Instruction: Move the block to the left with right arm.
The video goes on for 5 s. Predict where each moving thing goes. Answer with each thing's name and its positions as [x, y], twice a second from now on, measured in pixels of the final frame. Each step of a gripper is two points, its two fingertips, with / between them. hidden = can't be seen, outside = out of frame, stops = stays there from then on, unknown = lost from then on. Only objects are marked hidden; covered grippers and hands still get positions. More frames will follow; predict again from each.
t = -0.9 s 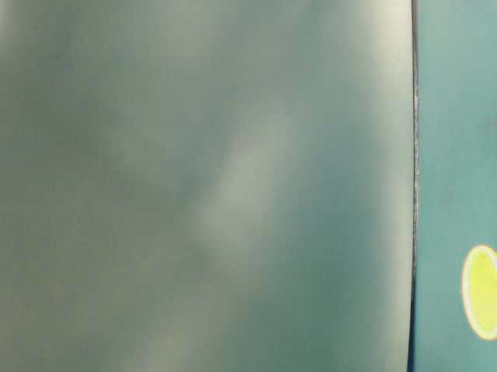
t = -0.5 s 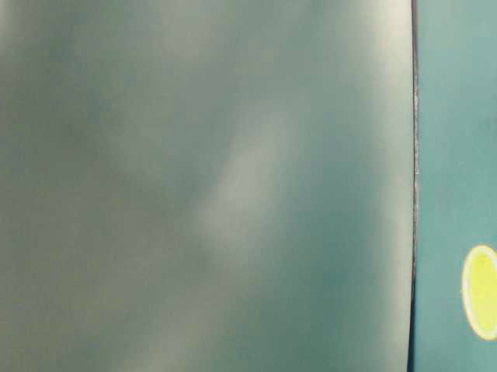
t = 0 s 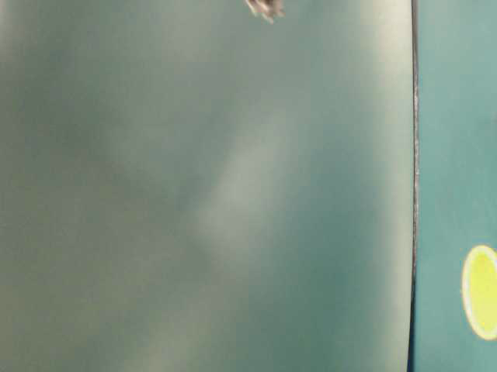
orange block: hidden hidden hidden hidden hidden hidden hidden [489, 121] [408, 195] hidden hidden
robot's right gripper: outside/[233, 15] [294, 67]/[292, 83] [399, 132]/[372, 134] [479, 139]/[433, 139] outside/[467, 133] outside/[484, 107] outside/[495, 116] [488, 135]/[450, 135] [390, 211]/[365, 201] [272, 367]/[261, 335] outside

